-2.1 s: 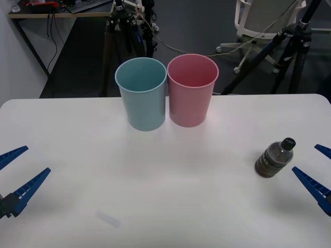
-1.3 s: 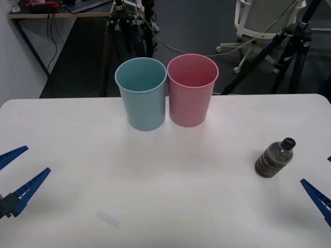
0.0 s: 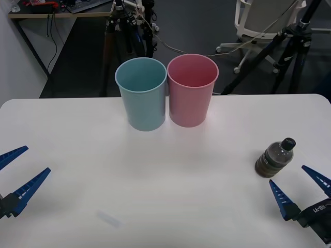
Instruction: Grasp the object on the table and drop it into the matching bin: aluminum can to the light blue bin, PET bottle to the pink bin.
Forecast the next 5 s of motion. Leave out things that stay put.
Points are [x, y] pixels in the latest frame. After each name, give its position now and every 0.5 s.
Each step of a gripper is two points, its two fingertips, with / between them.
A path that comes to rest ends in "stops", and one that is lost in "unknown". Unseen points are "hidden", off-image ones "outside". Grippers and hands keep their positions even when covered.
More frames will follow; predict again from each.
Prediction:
PET bottle with black cap: [275, 158] [275, 158] [275, 158] [275, 158] [275, 158] [274, 158] [272, 157] [278, 154] [284, 152] [284, 135] [279, 101]
right gripper: [270, 181]/[303, 166] [269, 176]/[301, 164] [262, 167]/[292, 156] [256, 159]/[287, 149] [251, 152]/[282, 143] [252, 151]/[279, 143] [259, 150]/[276, 144] [264, 148]/[282, 142] [269, 147]/[287, 140] [267, 131]/[287, 124] [260, 98]/[281, 90]

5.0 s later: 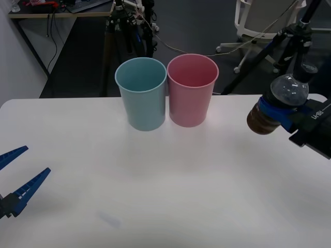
PET bottle with black cap: [279, 101] [257, 59] [231, 33] [215, 29] [202, 33] [196, 50] [191, 82] hidden hidden hidden hidden
right gripper: [260, 98]/[281, 90] [239, 58]/[258, 51] [215, 32]/[234, 27] [201, 27]/[218, 23] [188, 33]/[205, 29] [182, 35]/[202, 30] [176, 35]/[202, 29] [173, 35]/[202, 27] [186, 38]/[214, 27] [201, 42]/[228, 27] [225, 68]/[253, 50]

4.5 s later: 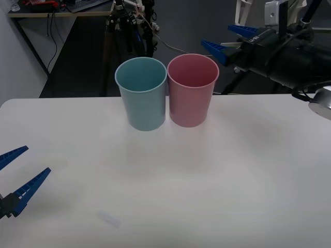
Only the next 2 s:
right gripper: [202, 42]/[229, 27] [227, 70]/[255, 52] [249, 99]/[277, 78] [258, 128]/[284, 106] [257, 143]/[281, 122]

